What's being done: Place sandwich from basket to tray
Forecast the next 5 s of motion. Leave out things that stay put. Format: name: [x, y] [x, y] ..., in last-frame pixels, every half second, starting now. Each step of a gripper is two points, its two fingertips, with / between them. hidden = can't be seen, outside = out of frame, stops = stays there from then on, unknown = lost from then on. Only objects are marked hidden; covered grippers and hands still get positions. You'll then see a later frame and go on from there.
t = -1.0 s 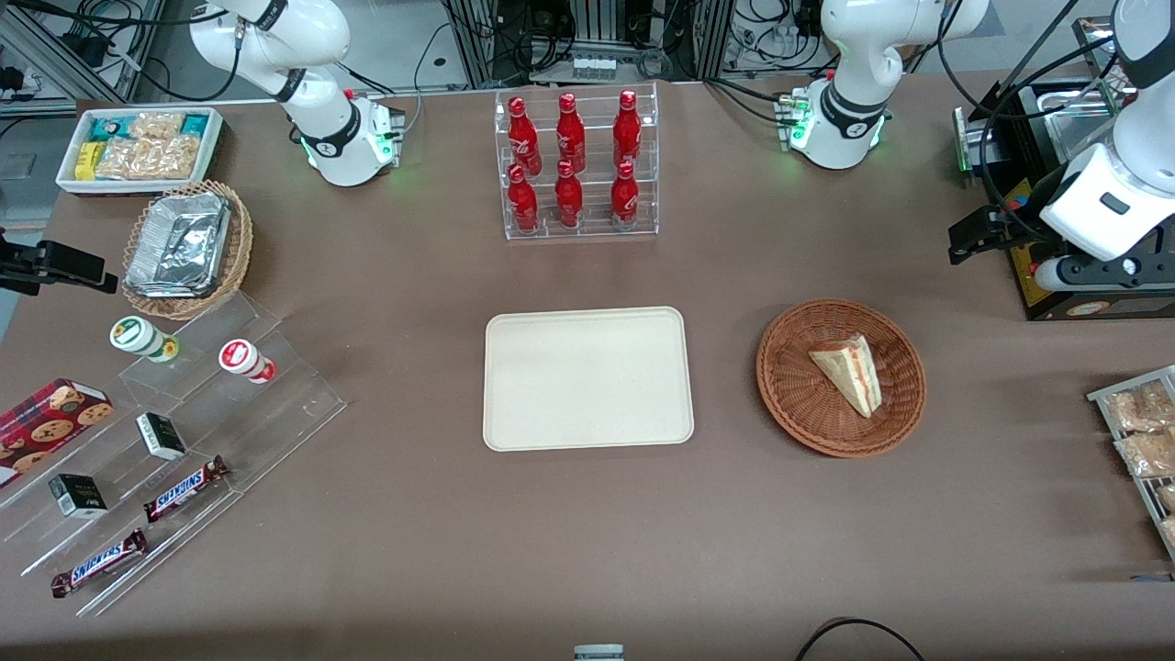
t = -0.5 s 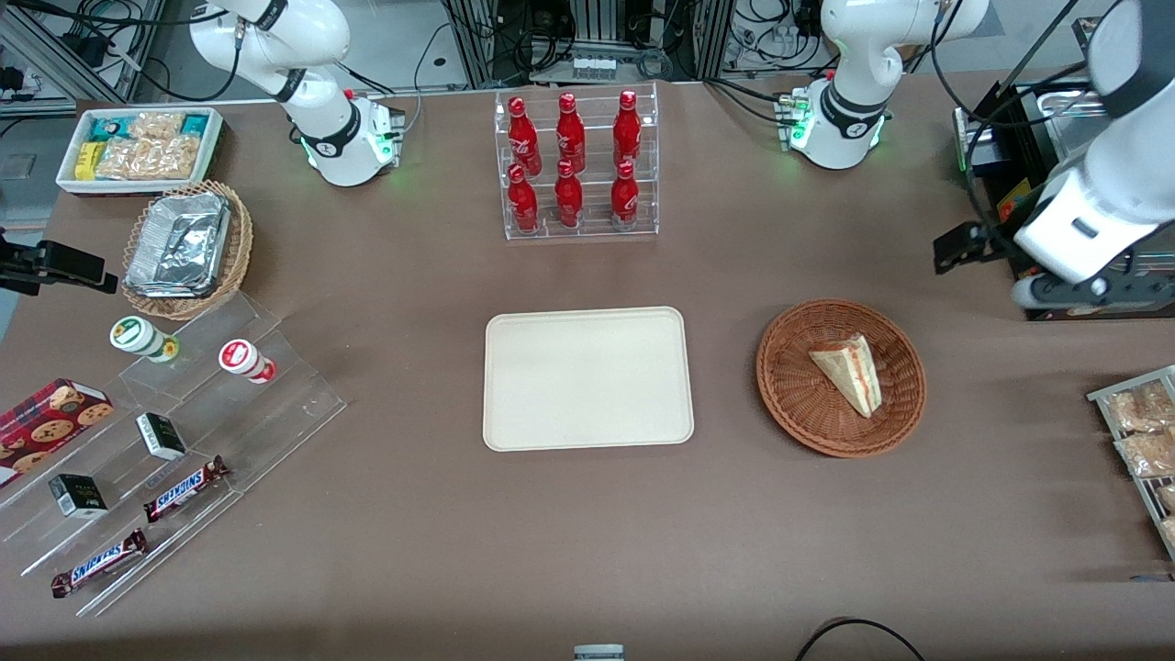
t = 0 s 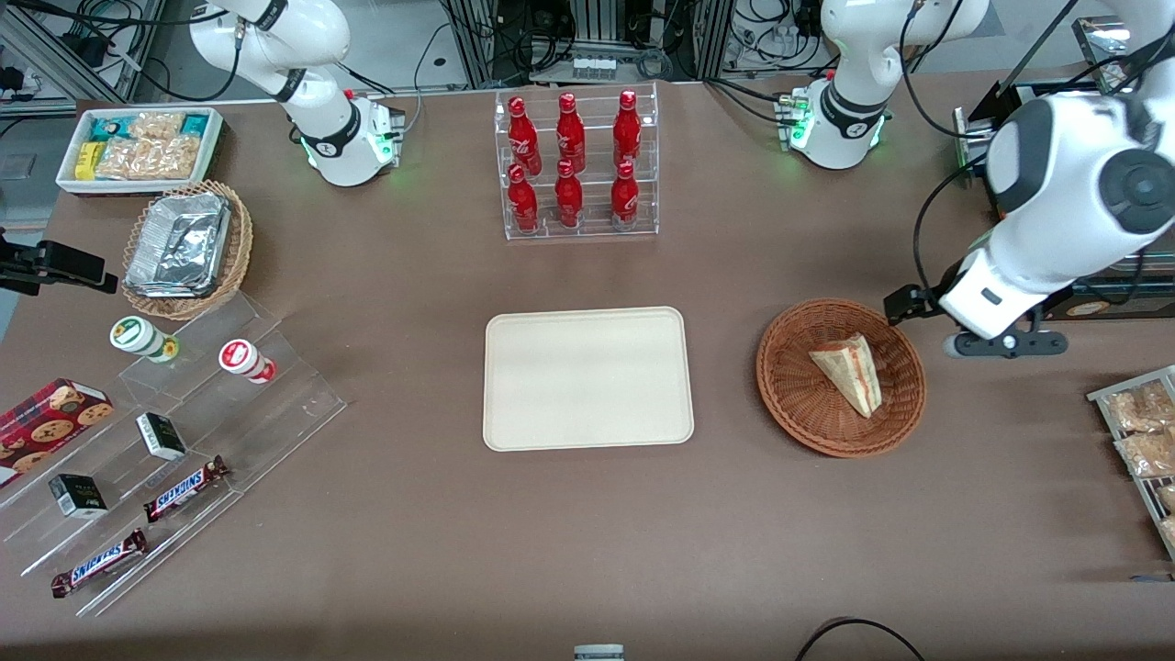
triangular sandwich: [848, 373] [848, 373] [848, 373] [848, 373] [850, 372] [858, 370] [819, 373] [739, 380] [658, 378] [611, 375] [595, 377]
gripper: [892, 321]/[953, 320] [870, 340]/[925, 336] [857, 360]/[897, 333] [841, 368]/[876, 337] [832, 374]/[866, 343] [840, 364]/[858, 348] [844, 351]/[851, 345] [738, 357]/[747, 354] [648, 356]/[657, 354] [593, 354]/[601, 351] [588, 360]/[596, 357]

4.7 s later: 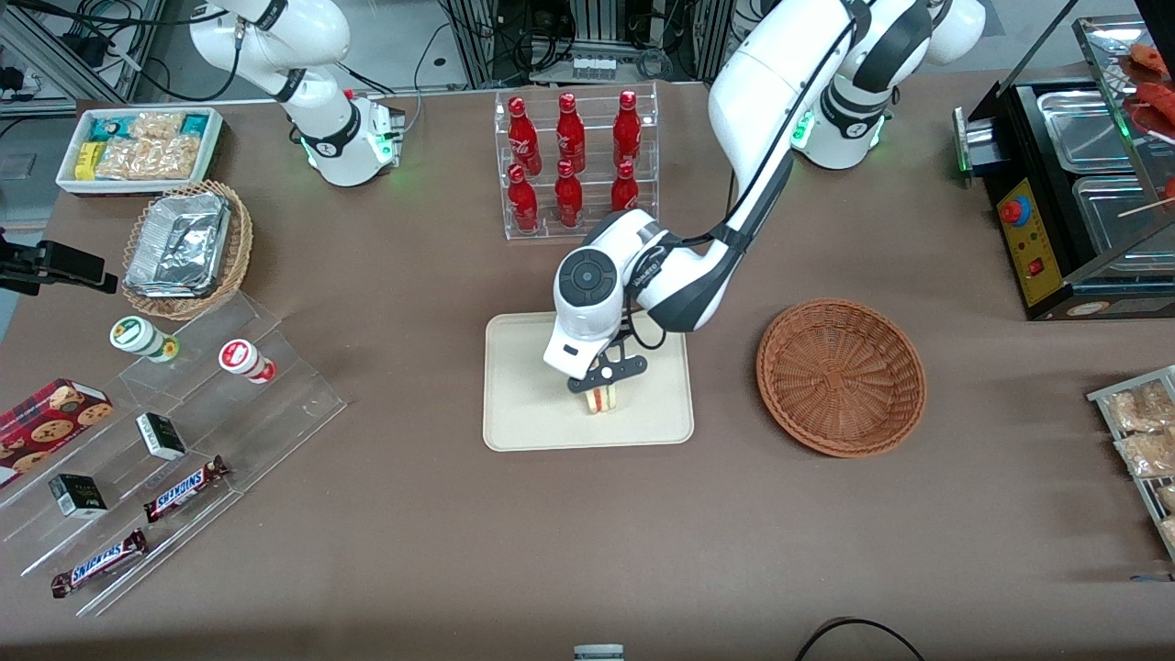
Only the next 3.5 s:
gripper: [589, 354]/[597, 351] [585, 363]/[598, 359] [558, 366]/[605, 351] [575, 373]/[627, 354] [660, 405]/[714, 383] [758, 391]/[817, 378] [863, 339]/[931, 337] [973, 260]/[1050, 266]

